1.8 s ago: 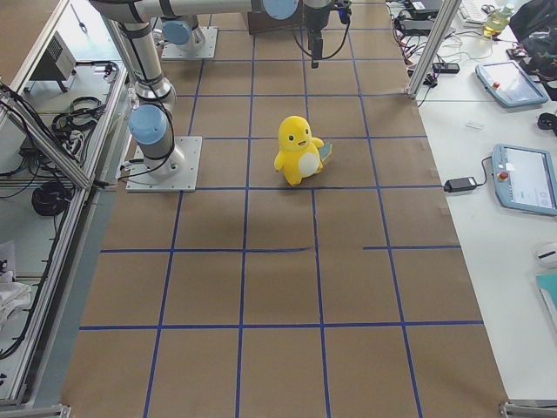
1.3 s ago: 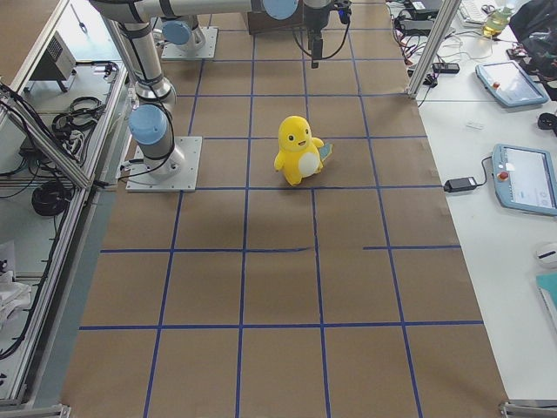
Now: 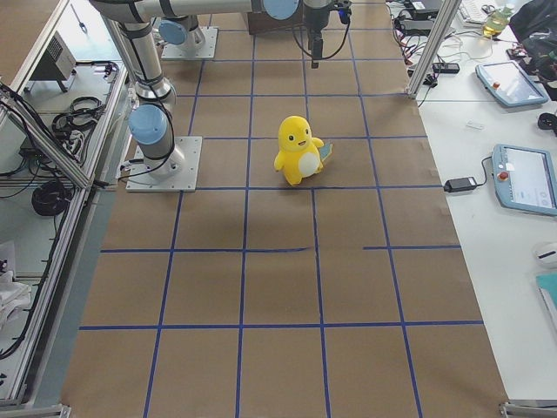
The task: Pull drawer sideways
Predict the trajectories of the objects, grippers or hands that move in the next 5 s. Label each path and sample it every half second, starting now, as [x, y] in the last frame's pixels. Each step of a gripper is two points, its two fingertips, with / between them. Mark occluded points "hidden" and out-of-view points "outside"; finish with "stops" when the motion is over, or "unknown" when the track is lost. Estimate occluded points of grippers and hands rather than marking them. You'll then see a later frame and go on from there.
robot's left gripper: outside/[306, 13] [298, 4]/[299, 23] outside/[294, 19] outside/[295, 13] outside/[295, 12] outside/[293, 12] outside/[292, 10] outside/[292, 9] stops

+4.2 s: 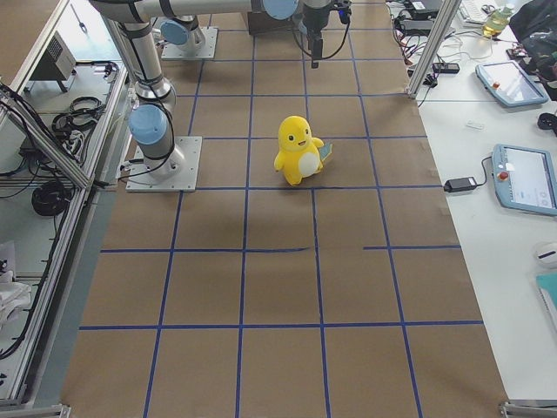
robot's left gripper: outside/[293, 9] outside/[293, 8] outside/[294, 8] [295, 0]/[294, 7] [295, 1]/[294, 6] [296, 2]/[295, 6] [296, 1]/[295, 6] [297, 3]/[295, 7] [297, 4]/[296, 9] [298, 7]/[296, 12] [299, 9]/[298, 14]

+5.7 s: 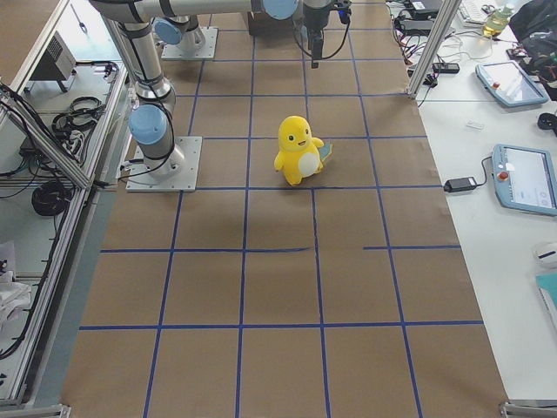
robot's left gripper: [300, 10]/[299, 15] [300, 12]/[299, 16] [300, 12]/[299, 17] [300, 13]/[299, 18] [300, 14]/[299, 18] [301, 14]/[299, 19] [301, 15]/[299, 20] [303, 8]/[299, 25] [308, 0]/[303, 21] outside/[301, 12] outside

